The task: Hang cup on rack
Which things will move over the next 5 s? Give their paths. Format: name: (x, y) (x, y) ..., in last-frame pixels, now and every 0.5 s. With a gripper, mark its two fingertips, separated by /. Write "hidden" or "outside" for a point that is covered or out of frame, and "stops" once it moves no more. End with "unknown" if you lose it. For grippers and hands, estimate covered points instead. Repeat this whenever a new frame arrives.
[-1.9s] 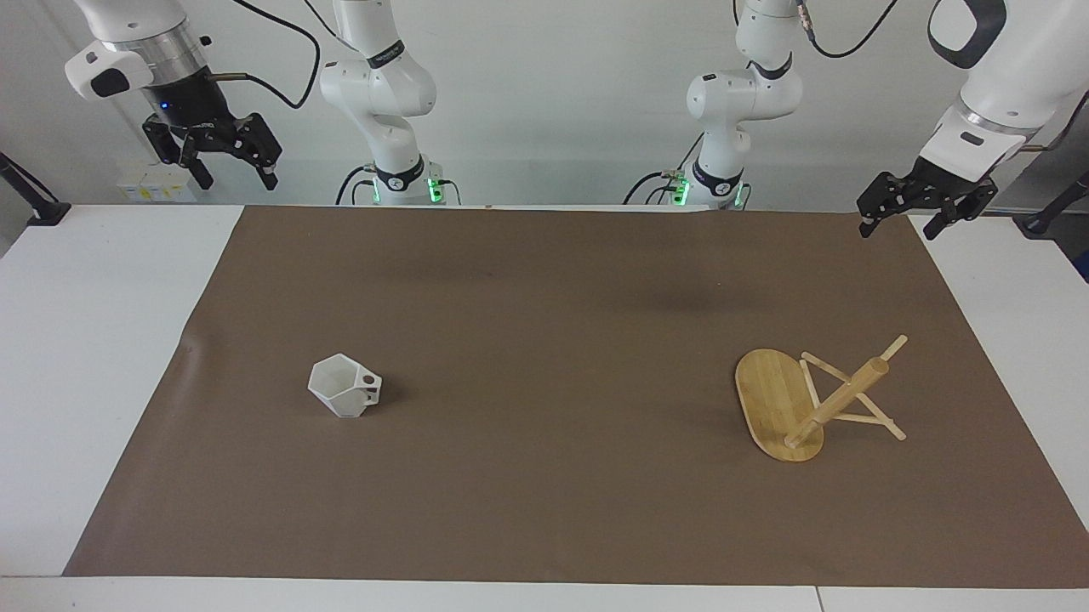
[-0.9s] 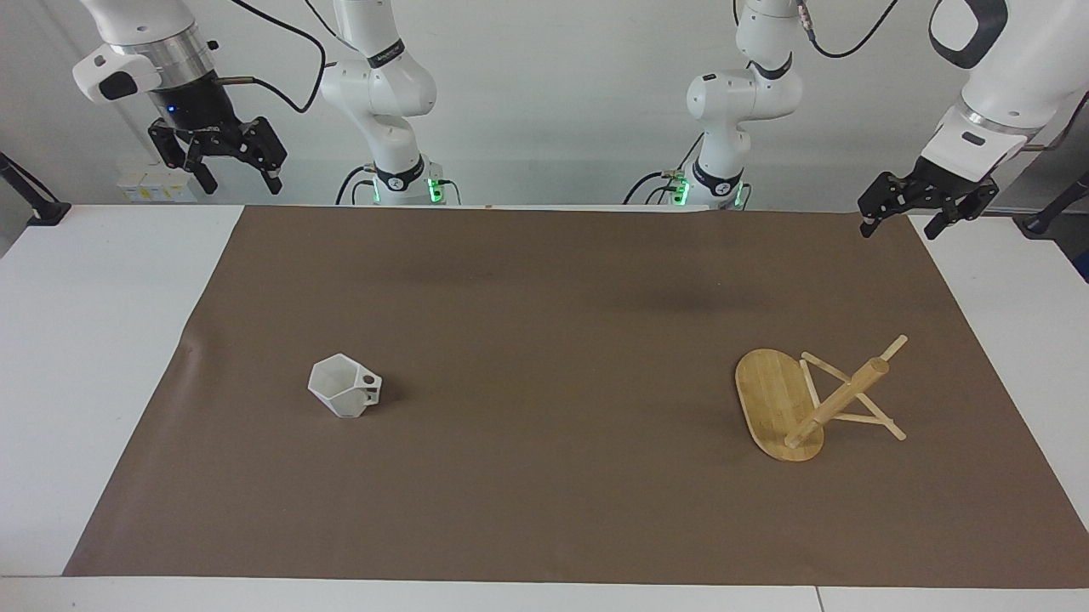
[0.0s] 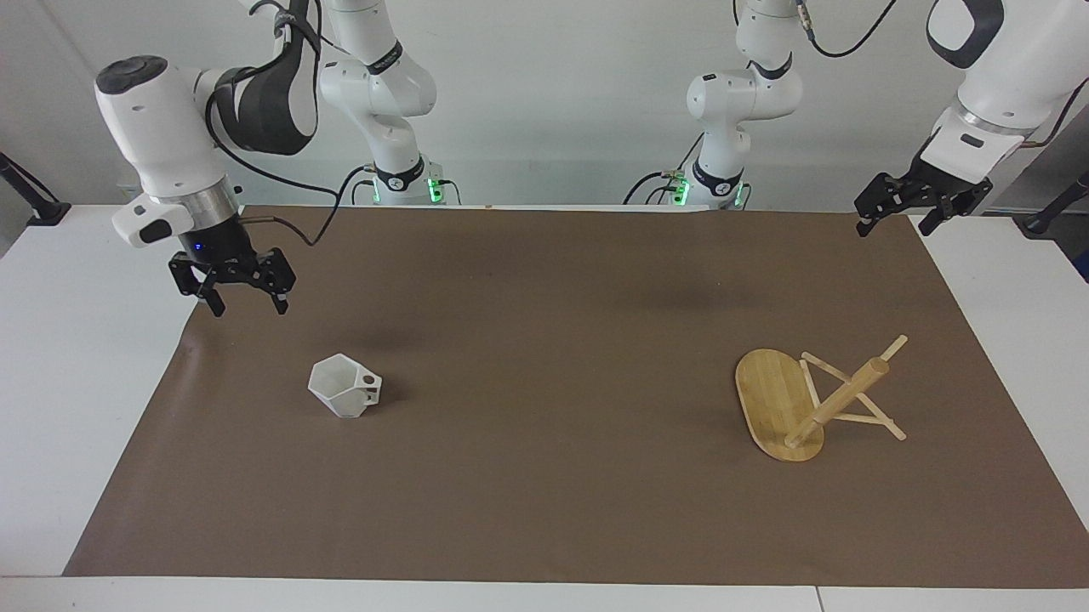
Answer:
white hexagonal cup: (344, 386) (344, 386) (344, 386) (344, 386) (351, 382) (386, 349) (489, 300) (582, 256) (622, 245) (643, 238) (656, 233)
robot's left gripper: (866, 231)/(925, 229) (857, 229)/(916, 227) (856, 229)/(916, 227) (856, 229)/(916, 227) (856, 229)/(916, 227) (856, 229)/(916, 227) (858, 229)/(917, 227) (854, 223)/(913, 222) (813, 228)/(869, 244) (765, 231)/(812, 268) (726, 244)/(757, 288)
robot's right gripper: (223, 313)/(281, 311) (255, 371)/(307, 371) (282, 380)/(331, 381) (297, 383)/(323, 384) (317, 382)/(319, 382) (350, 349)/(352, 349) (446, 307)/(448, 307) (547, 266)/(548, 265) (583, 257)/(584, 256) (608, 249)/(609, 248) (618, 245)/(620, 244)

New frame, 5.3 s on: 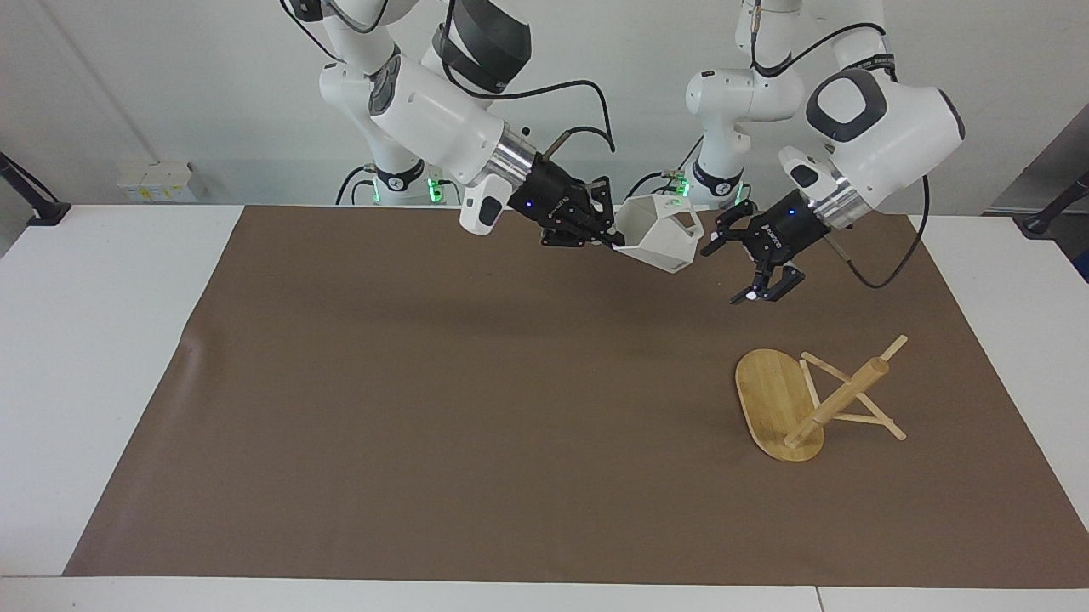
white hexagonal cup: (657, 233) (657, 233) (657, 233) (658, 231) (657, 229) (659, 231) (667, 242) (688, 268) (714, 294) (731, 327) (741, 349)
robot's left gripper: (706, 256)/(733, 301) (680, 248)/(703, 294) (660, 230)/(681, 277) (658, 226)/(677, 266) (659, 228)/(675, 264) (658, 229)/(675, 265) (665, 237)/(685, 272) (688, 264)/(714, 297) (713, 288)/(746, 316) (727, 314)/(765, 338) (732, 332)/(771, 354)
robot's right gripper: (619, 245)/(620, 244) (619, 245)/(620, 244) (619, 245)/(620, 244) (619, 244)/(621, 243) (619, 243)/(620, 242) (618, 245)/(620, 243) (597, 257)/(630, 234) (572, 269)/(618, 238) (462, 311)/(516, 294) (351, 308)/(408, 304) (272, 290)/(328, 297)

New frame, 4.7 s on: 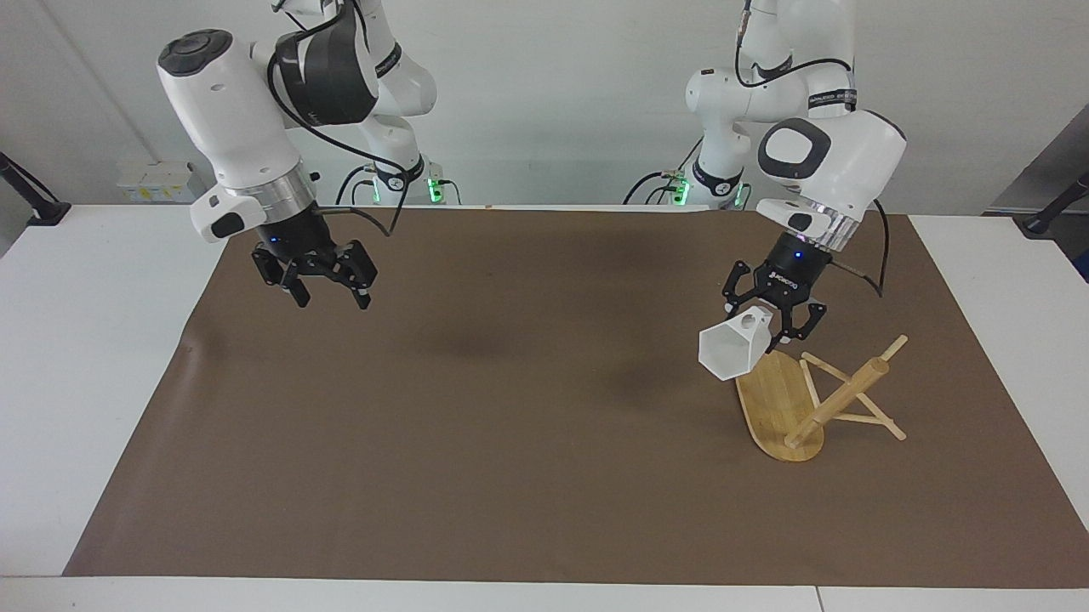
white hexagonal cup: (737, 345) (745, 352) (763, 363) (777, 372) (786, 376) (788, 380) (795, 383) (798, 386) (812, 387) (807, 389) (809, 396)
robot's left gripper: (729, 328)/(767, 351) (738, 336)/(777, 358) (759, 345)/(801, 367) (757, 352)/(799, 370) (756, 354)/(796, 369) (755, 359)/(793, 372) (761, 361)/(799, 373) (764, 363)/(800, 374) (779, 366)/(812, 374) (773, 366)/(804, 373) (770, 359)/(815, 370)
robot's right gripper: (306, 302)/(362, 304) (259, 279)/(316, 286) (247, 243)/(303, 252) (236, 229)/(291, 240) (227, 222)/(281, 234) (226, 221)/(280, 233) (217, 224)/(271, 236) stops

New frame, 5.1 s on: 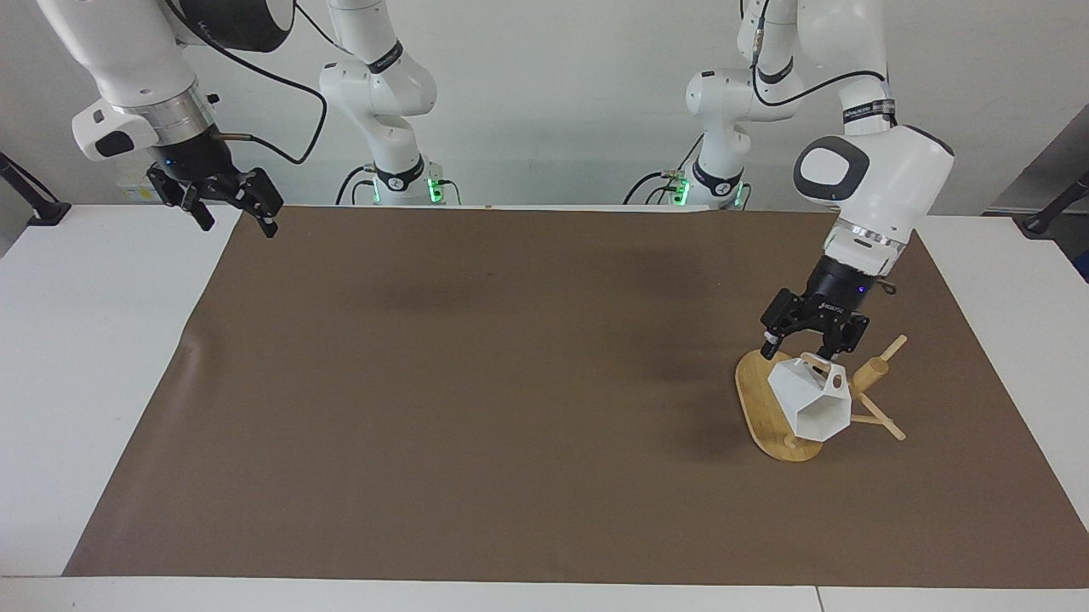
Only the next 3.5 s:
robot's left gripper: (769, 357)/(815, 368) (799, 317)/(855, 326) (826, 243)/(890, 248) (836, 217)/(902, 221) (837, 209)/(902, 212) (836, 206)/(899, 206) (847, 206)/(909, 204) (847, 207)/(909, 204)

